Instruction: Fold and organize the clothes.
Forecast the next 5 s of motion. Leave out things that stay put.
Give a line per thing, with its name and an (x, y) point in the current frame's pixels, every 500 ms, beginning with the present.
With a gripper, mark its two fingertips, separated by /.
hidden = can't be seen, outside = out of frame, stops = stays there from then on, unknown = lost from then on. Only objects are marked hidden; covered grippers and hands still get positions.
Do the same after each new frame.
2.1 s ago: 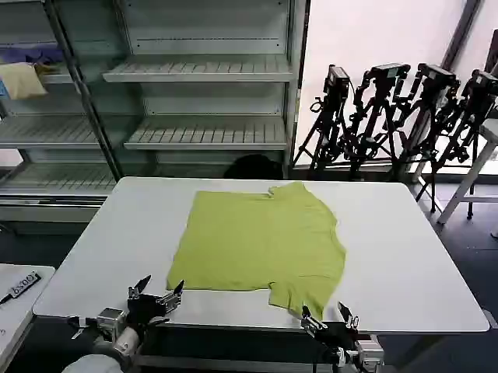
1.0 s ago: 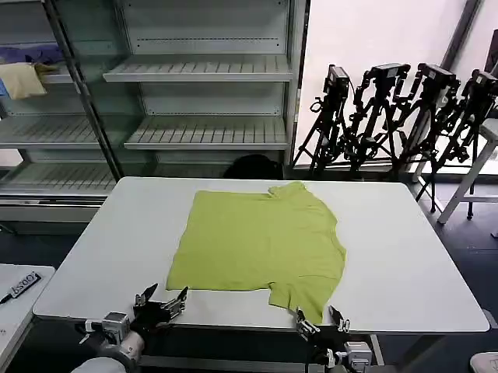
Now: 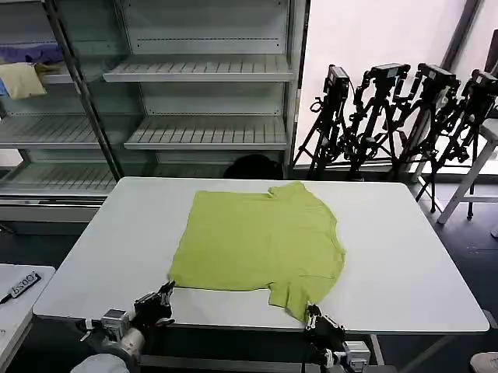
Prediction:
green T-shirt: (261, 245) (262, 243) (262, 229) (260, 223) (260, 222) (260, 222) (260, 222) (260, 222) (260, 222) (260, 224) (258, 235)
robot's left gripper: (171, 279)/(171, 279) (176, 261)/(176, 261) (175, 237)/(175, 237) (176, 230)/(176, 230) (181, 230)/(181, 230) (169, 231)/(194, 233) (171, 236)/(196, 238) (172, 238)/(197, 240) (184, 243)/(184, 243) (184, 248)/(184, 248) (180, 249)/(180, 249)
robot's right gripper: (310, 293)/(310, 293) (319, 269)/(319, 269) (320, 236)/(320, 236) (314, 215)/(314, 215) (303, 207)/(311, 207) (301, 209)/(326, 208) (316, 230)/(341, 230) (327, 241)/(346, 242) (337, 245)/(337, 245) stops

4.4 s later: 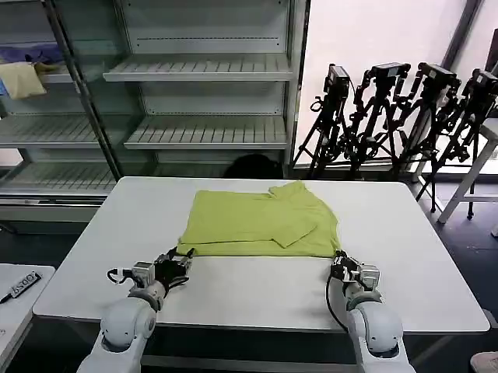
green T-shirt: (261, 222) (258, 233) (256, 244) (254, 255) (251, 261) stops
robot's left gripper: (184, 247)/(184, 247) (182, 249)/(182, 249) (174, 259)/(174, 259) (162, 282)/(162, 282) (144, 290)/(173, 293) (135, 291)/(165, 293) (140, 256)/(170, 259) (162, 224)/(188, 230) (178, 215)/(201, 222) (178, 209)/(199, 214) (175, 212)/(196, 217)
robot's right gripper: (337, 245)/(337, 245) (335, 247)/(335, 247) (334, 263)/(334, 263) (335, 288)/(335, 288) (319, 298)/(348, 297) (325, 290)/(355, 291) (318, 255)/(347, 255) (299, 218)/(324, 217) (296, 207)/(319, 206) (293, 207)/(315, 206) (293, 209)/(315, 207)

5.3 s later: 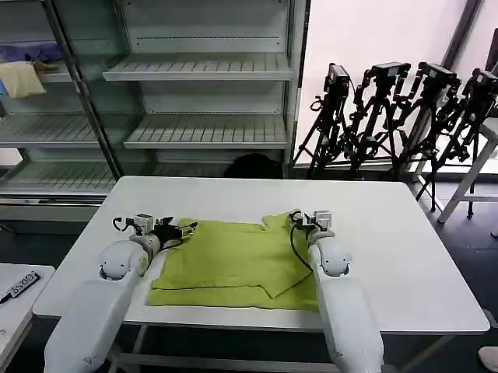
green T-shirt: (250, 264) (250, 264) (251, 263) (251, 263) (251, 263) (251, 262) (251, 262) (250, 261) (248, 266) (247, 273) (247, 277)
robot's left gripper: (175, 215)/(196, 219) (178, 218)/(194, 220) (184, 219)/(189, 220) (191, 220)/(191, 220) (179, 217)/(200, 220) (189, 220)/(189, 220) (190, 220)/(190, 220) (186, 217)/(186, 217) (180, 217)/(180, 217) (179, 237)/(179, 237) (179, 248)/(179, 248)
robot's right gripper: (291, 210)/(313, 208) (294, 213)/(306, 212) (299, 216)/(299, 216) (300, 213)/(300, 213) (300, 210)/(300, 210) (301, 209)/(301, 209) (299, 207)/(299, 207) (303, 206)/(303, 206) (303, 217)/(303, 217) (309, 235)/(309, 235) (312, 249)/(312, 249)

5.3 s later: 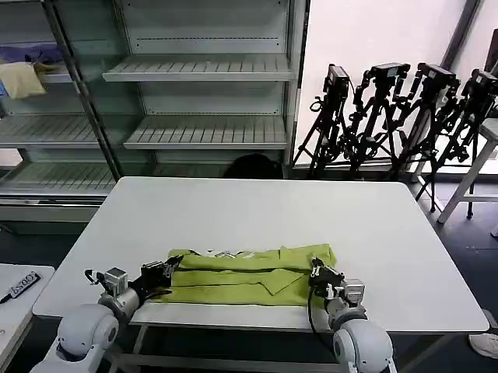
green T-shirt: (247, 278) (247, 278) (247, 278) (247, 278) (247, 278) (245, 277) (242, 276) (177, 264) (143, 258) (156, 262) (168, 266)
robot's left gripper: (176, 252)/(188, 256) (169, 248)/(192, 256) (160, 251)/(186, 257) (150, 264)/(176, 265) (170, 269)/(170, 269) (176, 270)/(176, 270) (166, 261)/(166, 261) (90, 230)/(90, 230) (90, 219)/(90, 219) (165, 244)/(165, 244) (194, 254)/(195, 254)
robot's right gripper: (299, 254)/(325, 253) (306, 259)/(333, 256) (320, 234)/(348, 234) (321, 223)/(350, 224) (323, 221)/(351, 223) (323, 220)/(352, 222) (327, 221)/(355, 223) (328, 228)/(355, 230) (329, 235)/(356, 236) (326, 237)/(353, 239) (324, 239)/(351, 240)

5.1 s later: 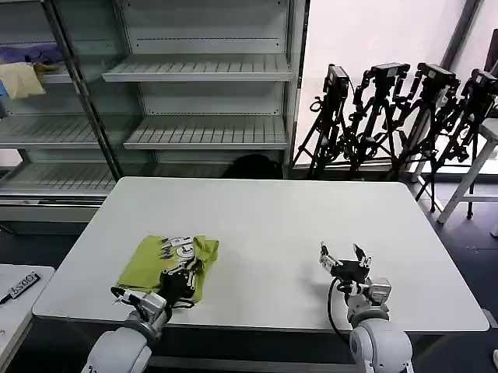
green T-shirt: (170, 267) (170, 267) (170, 267) (170, 267) (170, 267) (171, 267) (171, 267) (172, 267) (158, 265) (115, 248) (124, 245)
robot's left gripper: (197, 255)/(198, 256) (194, 257)/(218, 269) (203, 262)/(228, 273) (193, 240)/(219, 245) (127, 236)/(154, 238) (116, 247)/(142, 247) (128, 255)/(144, 255) (141, 258)/(141, 258) (136, 255)/(136, 255) (79, 221)/(79, 221) (116, 221)/(116, 221)
robot's right gripper: (324, 239)/(352, 240) (324, 239)/(352, 240) (325, 239)/(353, 240) (324, 235)/(351, 236) (316, 233)/(344, 232) (316, 235)/(344, 234) (316, 236)/(344, 235) (317, 236)/(345, 235) (319, 236)/(347, 235) (319, 234)/(347, 233) (323, 240)/(350, 239)

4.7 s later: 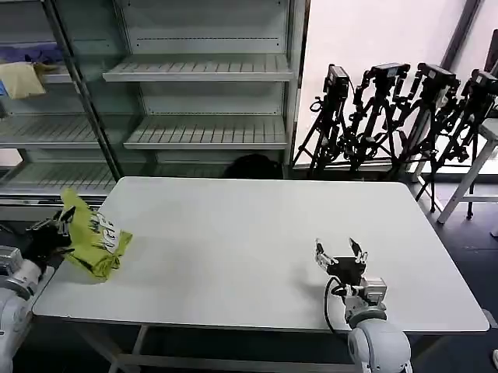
green T-shirt: (92, 238) (146, 250) (186, 257) (217, 261) (217, 261) (217, 261) (217, 261) (222, 264) (238, 270) (248, 275) (252, 277)
robot's left gripper: (68, 207)/(68, 207) (161, 236)/(161, 236) (217, 241)/(242, 252) (234, 240)/(259, 252) (211, 228)/(237, 238) (151, 219)/(179, 224) (136, 221)/(165, 224) (128, 225)/(157, 227) (131, 226)/(160, 228) (132, 228)/(161, 231) (133, 226)/(162, 227)
robot's right gripper: (319, 236)/(347, 235) (324, 241)/(352, 240) (321, 240)/(349, 239) (300, 240)/(327, 239) (270, 245)/(296, 242) (247, 272)/(272, 268) (256, 276)/(256, 276) (257, 276)/(257, 276) (275, 285)/(275, 285) (272, 300)/(298, 300) (296, 288)/(323, 288)

